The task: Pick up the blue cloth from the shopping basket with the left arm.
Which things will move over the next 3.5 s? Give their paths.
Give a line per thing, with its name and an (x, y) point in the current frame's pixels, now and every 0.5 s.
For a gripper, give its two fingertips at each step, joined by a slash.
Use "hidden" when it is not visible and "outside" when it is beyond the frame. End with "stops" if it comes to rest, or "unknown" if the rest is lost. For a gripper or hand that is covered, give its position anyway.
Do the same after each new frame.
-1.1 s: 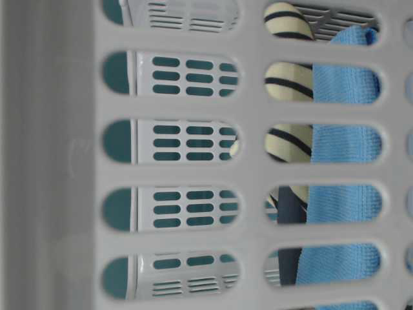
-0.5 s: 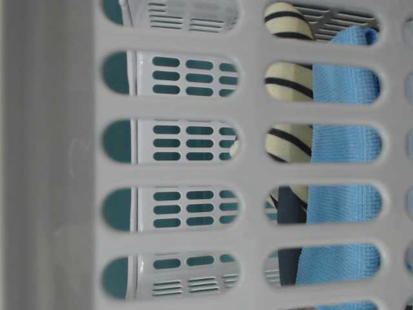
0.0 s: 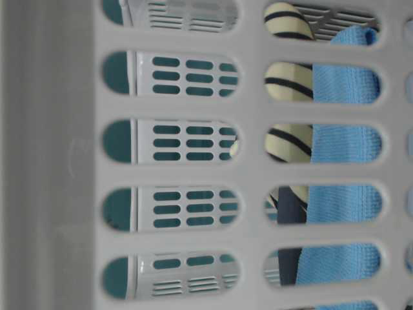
blue cloth: (348, 174) (349, 174) (348, 173) (229, 157) (100, 142) hidden hidden hidden
black robot gripper: outside outside (378, 206)/(376, 186) (233, 179)/(233, 171) (84, 161)/(84, 154) outside outside outside

